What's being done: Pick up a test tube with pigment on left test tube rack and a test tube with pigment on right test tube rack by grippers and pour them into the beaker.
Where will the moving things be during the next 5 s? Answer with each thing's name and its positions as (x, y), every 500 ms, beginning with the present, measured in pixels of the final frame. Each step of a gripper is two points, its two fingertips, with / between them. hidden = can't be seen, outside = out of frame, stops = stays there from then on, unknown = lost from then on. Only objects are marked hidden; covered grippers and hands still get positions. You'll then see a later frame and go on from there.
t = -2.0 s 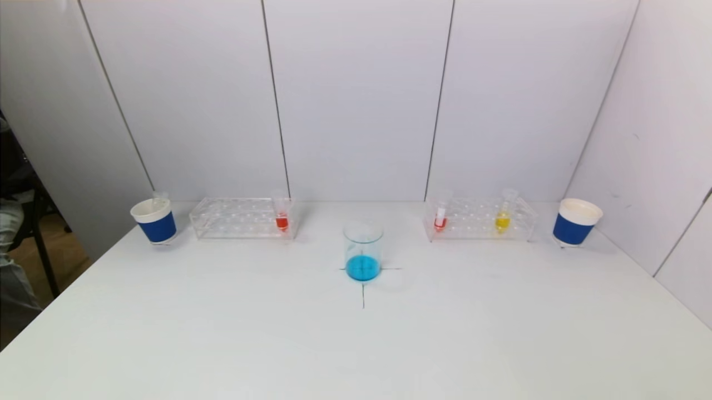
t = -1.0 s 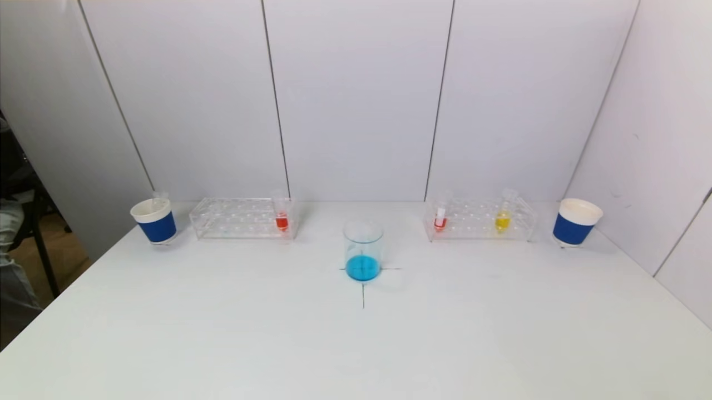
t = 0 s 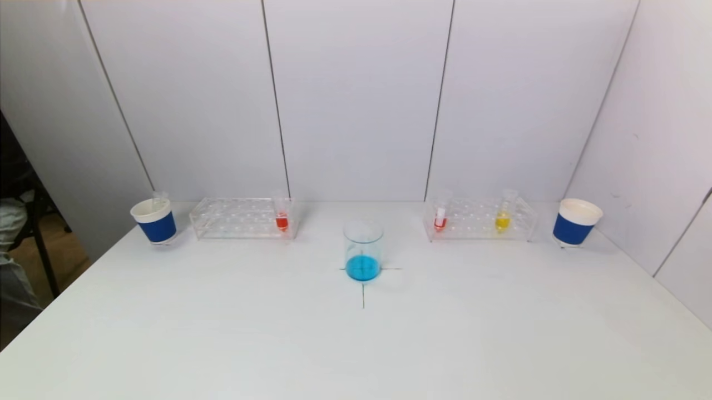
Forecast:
robot's right gripper: outside (661, 117)/outside (564, 147)/(626, 147) (525, 171)/(578, 171) (511, 187)/(559, 188) (504, 197)/(550, 198) (501, 200)/(546, 201) (499, 197)/(543, 199) (497, 195)/(540, 197) stops

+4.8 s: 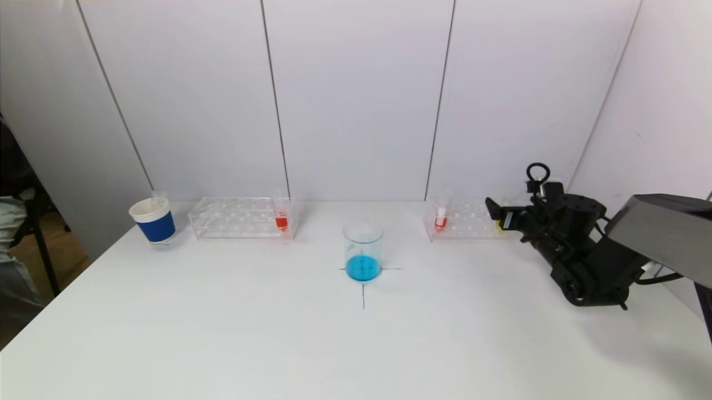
test tube with yellow pigment: (505, 212) (505, 212) (505, 212) (505, 212) (505, 212) (505, 212) (505, 212) (506, 212) (506, 212) (510, 206) (515, 193)
robot's right gripper: (494, 195)/(536, 197) (489, 197)/(530, 198) (488, 196)/(529, 198) (488, 194)/(529, 196) (487, 195)/(528, 196) (488, 195)/(528, 197) (491, 196)/(524, 197) (502, 196)/(513, 197) (502, 196)/(514, 197) (506, 192)/(517, 192) (511, 176)/(523, 177)

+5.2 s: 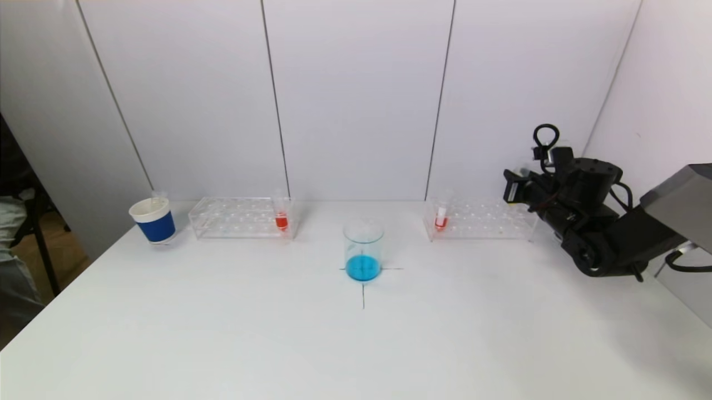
test tube with yellow pigment: (517, 184) (524, 155) (493, 132) (452, 128) (411, 135) (390, 152) (385, 168) (380, 175) (378, 179) (379, 184) (380, 186)
robot's right gripper: (513, 167)/(526, 167) (517, 136)/(531, 136) (487, 112)/(501, 109) (432, 107)/(445, 101) (390, 123)/(401, 115) (368, 143)/(376, 132) (364, 165)/(368, 153) (360, 172)/(363, 159) (356, 177)/(359, 164) (359, 185)/(361, 172) (363, 189)/(365, 177)

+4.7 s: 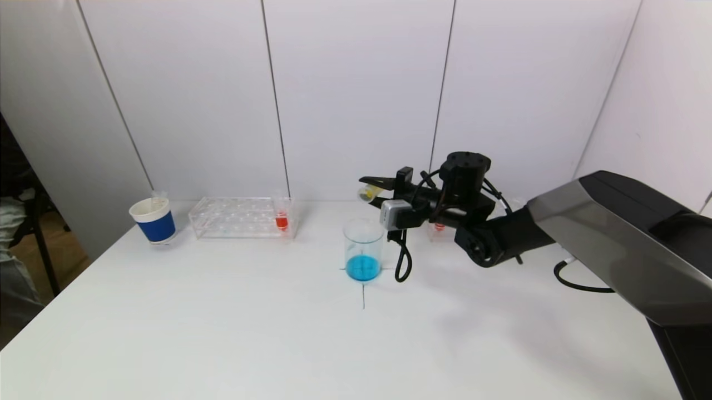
test tube with yellow pigment: (379, 187) (380, 186) (380, 184) (380, 183) (381, 181) (382, 179) (386, 171) (398, 155) (453, 135) (499, 111) (545, 98)
robot's right gripper: (362, 188)/(363, 175) (364, 188)/(365, 176) (365, 186)/(365, 175) (366, 184)/(365, 173) (367, 183)/(366, 173) (369, 182)/(366, 171) (368, 182)/(365, 172) (379, 159)/(379, 146) (440, 118)/(447, 105) (486, 92)/(499, 84) (536, 80)/(550, 79)

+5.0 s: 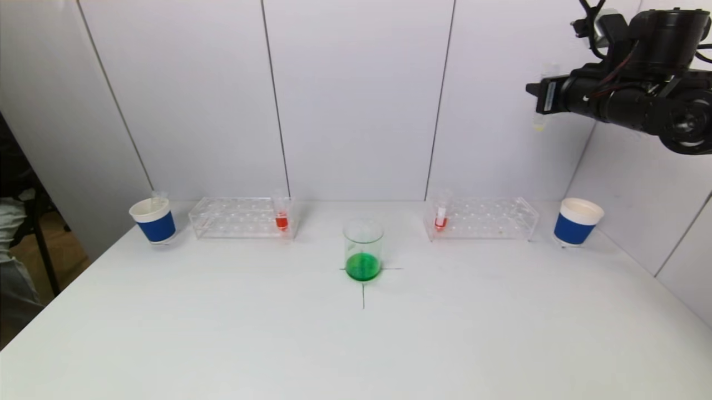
test tube with yellow pigment: (545, 98) (592, 118) (611, 132) (599, 157) (588, 178) (584, 191) (582, 198) (581, 200) (580, 202) (576, 211) (572, 213)
robot's right gripper: (536, 80)/(550, 79) (584, 99)/(599, 100) (605, 115)/(621, 117) (592, 140)/(606, 142) (583, 164)/(597, 165) (581, 174)/(594, 175) (579, 183)/(592, 184) (580, 185)/(593, 187) (580, 185)/(594, 187) (570, 182)/(607, 187) (567, 179)/(614, 184)

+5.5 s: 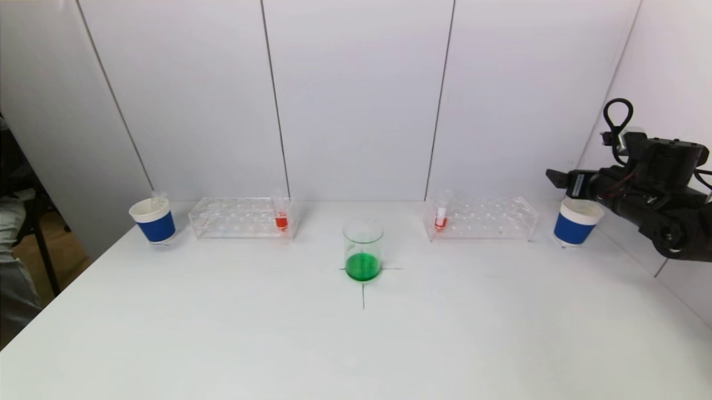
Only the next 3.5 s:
robot's right gripper: (554, 166)/(605, 169) (567, 165)/(628, 166) (641, 196)/outside outside outside outside stops

